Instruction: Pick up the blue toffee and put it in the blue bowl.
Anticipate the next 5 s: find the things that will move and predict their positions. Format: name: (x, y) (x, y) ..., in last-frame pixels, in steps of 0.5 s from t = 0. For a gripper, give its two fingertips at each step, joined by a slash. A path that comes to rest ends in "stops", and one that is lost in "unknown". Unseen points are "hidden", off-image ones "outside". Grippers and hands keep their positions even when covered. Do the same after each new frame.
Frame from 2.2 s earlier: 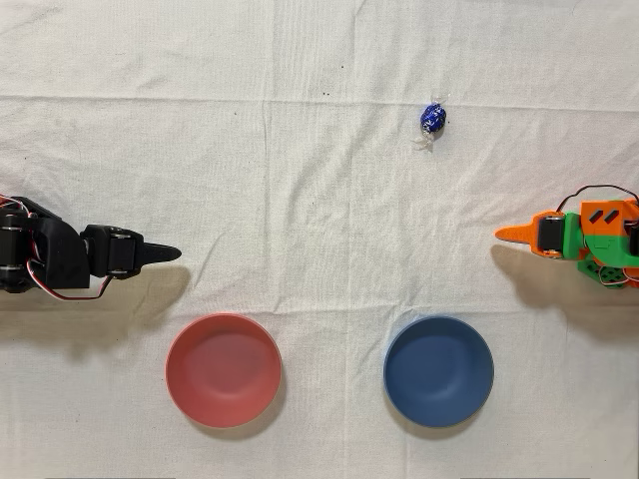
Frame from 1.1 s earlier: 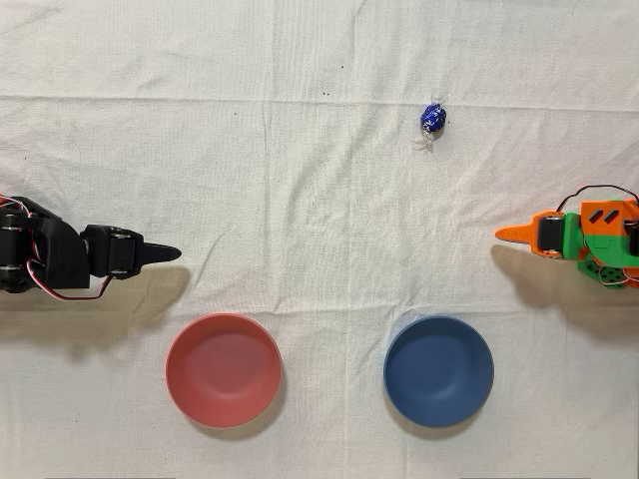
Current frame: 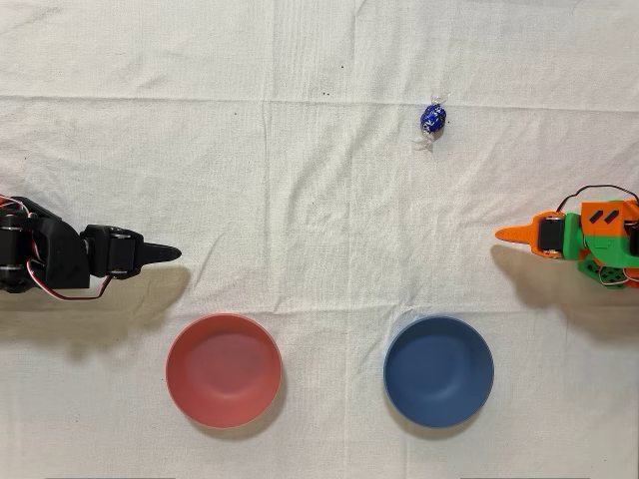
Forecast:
gripper: (488, 234)/(488, 234) (486, 240)/(486, 240) (483, 220)/(483, 220) (478, 168)/(478, 168) (479, 120)/(479, 120) (459, 101)/(461, 104) (449, 95)/(466, 123) (441, 107)/(461, 134) (426, 117)/(449, 141) (417, 119)/(436, 138) (413, 117)/(423, 126)

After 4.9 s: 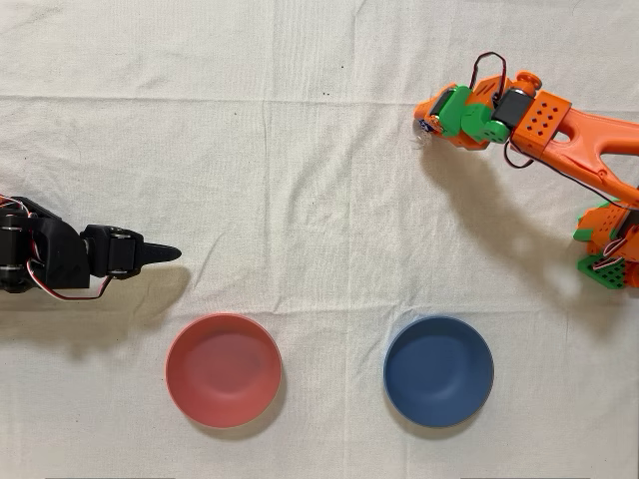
blue wrapped toffee: (430, 119) (433, 118) (447, 130) (460, 198) (459, 276) (449, 342) (438, 365) (411, 351) stops
gripper: (413, 118)/(425, 129) (414, 114)/(423, 121) (427, 128)/(435, 134) (441, 197)/(449, 198) (450, 306)/(456, 300) (439, 362)/(445, 355) (429, 385)/(436, 378) (427, 389)/(446, 371) (432, 390)/(463, 361) (464, 369)/(488, 344) (459, 288)/(459, 288)

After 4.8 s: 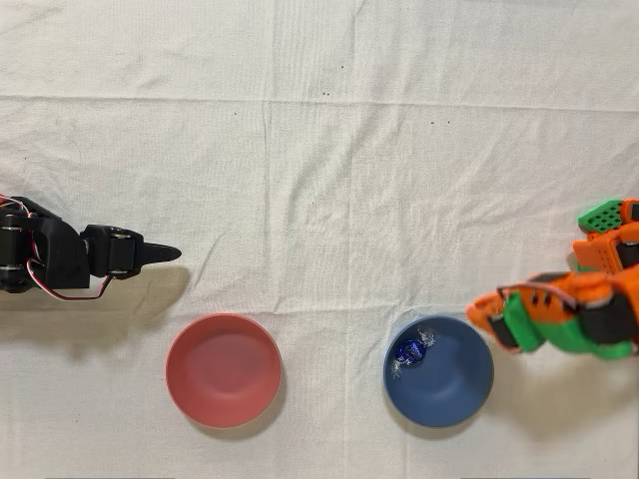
gripper: (460, 322)/(464, 318) (466, 243)/(466, 243) (479, 235)/(479, 235) (476, 241)/(476, 241) (482, 242)/(482, 242) (486, 245)/(486, 245) stops

